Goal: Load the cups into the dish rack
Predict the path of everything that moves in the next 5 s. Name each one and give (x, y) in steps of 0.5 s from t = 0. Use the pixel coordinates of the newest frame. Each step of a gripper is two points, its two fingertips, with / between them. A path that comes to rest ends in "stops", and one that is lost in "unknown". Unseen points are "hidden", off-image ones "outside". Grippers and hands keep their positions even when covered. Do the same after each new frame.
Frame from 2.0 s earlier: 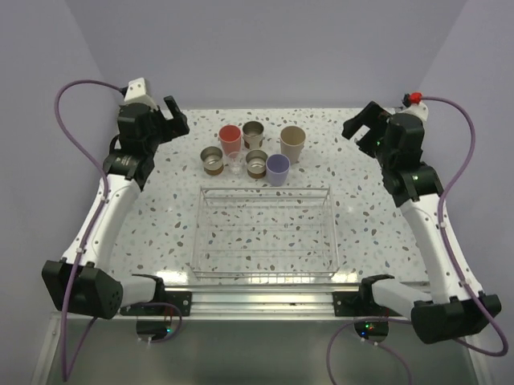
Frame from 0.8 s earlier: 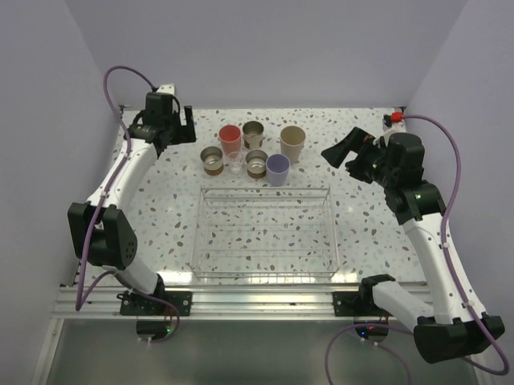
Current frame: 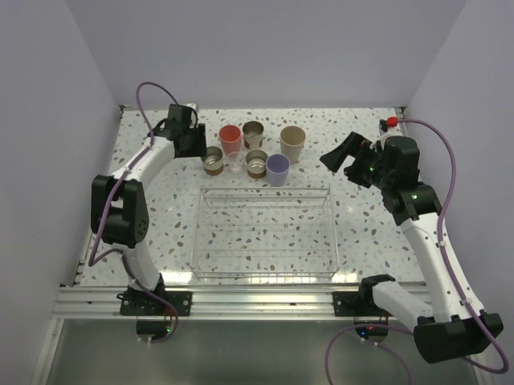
cream metal cup with brown band: (212, 160) (213, 161) (212, 159) (221, 144) (243, 130) (240, 127) (231, 125) (233, 129) (231, 132) (230, 136) (246, 136)
robot's left gripper: (190, 154)/(205, 153) (197, 160)/(205, 159) (203, 155)/(203, 155) (203, 125)/(203, 125) (230, 126)/(230, 126) (227, 120)/(227, 121) (225, 121)/(225, 121) (225, 125)/(225, 125) (224, 127)/(224, 127) (225, 131)/(227, 131) (217, 128)/(228, 128)
robot's right gripper: (322, 158)/(345, 168) (322, 158)/(344, 169) (321, 159)/(344, 170) (311, 150)/(330, 160) (273, 133)/(279, 141) (261, 126)/(265, 134) (247, 123)/(248, 132) (244, 121)/(245, 131) (241, 126)/(243, 133) (237, 128)/(240, 136) (256, 126)/(262, 133)

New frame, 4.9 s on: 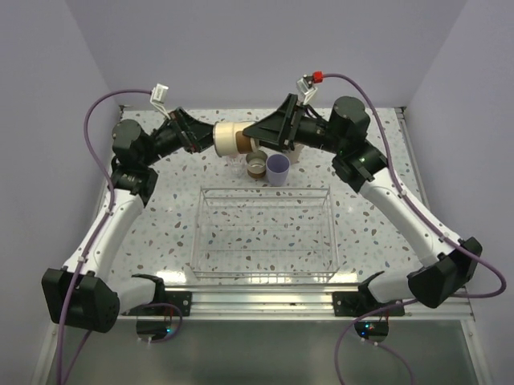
cream metal cup with brown band: (235, 139) (289, 130) (322, 177) (316, 195) (313, 206) stops
robot's left gripper: (220, 130)/(229, 130) (193, 131)/(214, 127) (193, 135)/(216, 132) (193, 148)/(218, 144) (192, 148)/(217, 145) (197, 150)/(222, 147) (201, 148)/(226, 145) (210, 151)/(235, 151) (208, 155)/(233, 155) (215, 156)/(231, 157) (220, 160)/(230, 160)
robot's right gripper: (245, 131)/(251, 137) (295, 126)/(308, 131) (319, 171)/(341, 173) (308, 192)/(331, 191) (305, 204)/(328, 203) (302, 205)/(324, 203) (303, 204)/(325, 203) (302, 192)/(332, 190) (319, 183)/(352, 184) (326, 194)/(359, 195) (322, 194)/(354, 194)

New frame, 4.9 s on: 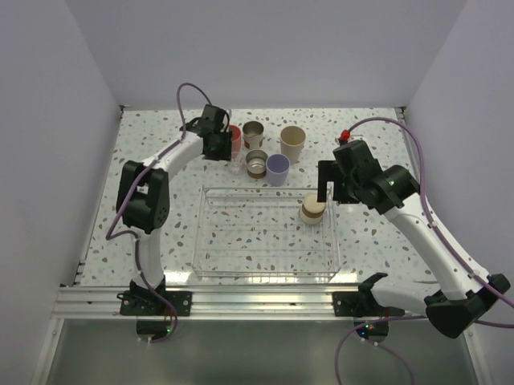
small clear glass: (235, 162) (235, 163) (231, 158) (230, 146) (240, 141) (247, 145) (246, 149) (247, 152) (249, 154) stops
robot's left gripper: (219, 159)/(230, 160) (227, 161)/(227, 161) (226, 160)/(226, 160) (215, 137)/(215, 137) (232, 137)/(232, 137) (238, 143)/(238, 143) (237, 147)/(237, 147) (237, 147)/(237, 147) (243, 150)/(243, 150) stops
robot's right gripper: (322, 194)/(355, 194) (321, 192)/(354, 192) (318, 193)/(351, 193) (286, 179)/(310, 183) (271, 167)/(282, 178) (275, 157)/(279, 169) (267, 148)/(271, 161) (257, 142)/(260, 156) (254, 146)/(255, 154) (253, 146)/(256, 157) (255, 151)/(257, 158)

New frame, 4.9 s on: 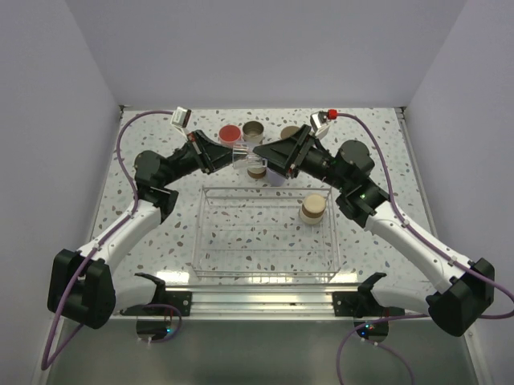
small clear glass: (249, 156) (254, 154) (280, 135) (296, 154) (296, 186) (289, 203) (287, 207) stops
robot's left gripper: (245, 152)/(245, 152) (244, 153)/(248, 154) (203, 142)/(223, 141) (160, 150)/(190, 144) (167, 150)/(196, 147) (172, 153)/(201, 151) (180, 154)/(207, 153) (186, 167)/(211, 165) (186, 167)/(211, 166) (186, 166)/(211, 165) (189, 160)/(214, 158)
robot's right gripper: (254, 150)/(256, 157) (259, 150)/(263, 156) (288, 126)/(296, 129) (301, 140)/(316, 141) (284, 186)/(301, 184) (279, 201)/(294, 198) (280, 206)/(295, 202) (278, 210)/(293, 206) (278, 209)/(293, 205) (276, 212)/(302, 205) (273, 179)/(303, 174)

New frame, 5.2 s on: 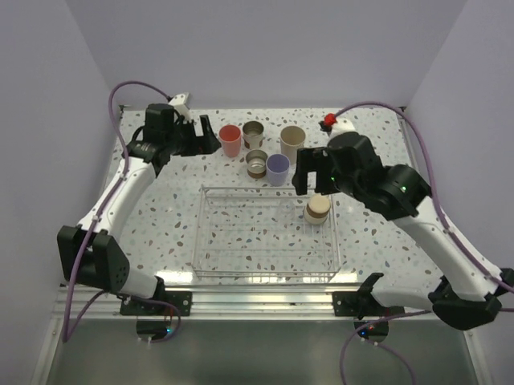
coral red plastic cup: (230, 140) (230, 140) (230, 140) (224, 134) (211, 128) (210, 132) (223, 144) (221, 130) (218, 126) (218, 131) (240, 121)
robot's left gripper: (195, 146)/(219, 145) (204, 127)/(226, 124) (217, 134)/(222, 133) (217, 134)/(218, 134) (192, 116)/(192, 116) (193, 143)/(193, 143) (203, 144)/(203, 144) (202, 128)/(203, 128) (202, 126)/(202, 126) (192, 142)/(203, 134) (159, 160)/(184, 147)
robot's right gripper: (293, 180)/(325, 175) (310, 202)/(342, 199) (312, 203)/(344, 200) (310, 202)/(342, 198) (289, 207)/(316, 199) (267, 200)/(282, 199) (253, 167)/(258, 174) (239, 131)/(237, 139) (226, 123)/(224, 130) (225, 127)/(224, 134) (246, 116)/(257, 117)

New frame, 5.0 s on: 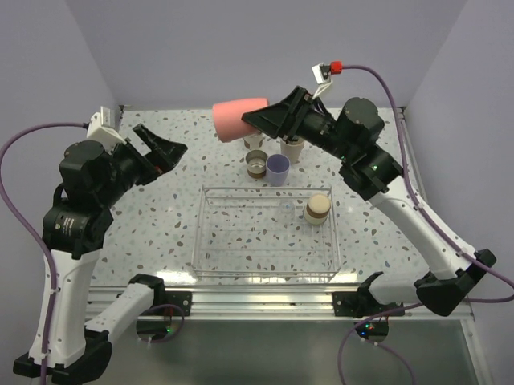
coral red plastic cup: (241, 119) (234, 159) (243, 182) (252, 204) (254, 211) stops
robot's left gripper: (161, 158)/(185, 145) (148, 176)/(176, 162) (146, 186)/(175, 172) (147, 187)/(176, 174) (147, 187)/(176, 174) (147, 187)/(176, 174) (149, 185)/(178, 172) (172, 158)/(199, 148) (227, 148)/(251, 144) (238, 158)/(256, 156) (244, 165)/(251, 164)
robot's right gripper: (244, 116)/(254, 118) (230, 158)/(251, 147) (236, 180)/(256, 168) (244, 205)/(262, 193) (244, 205)/(262, 195) (245, 209)/(262, 199) (244, 212)/(269, 198) (260, 162)/(292, 150) (300, 180)/(333, 172) (310, 187)/(343, 180) (310, 189)/(344, 181)

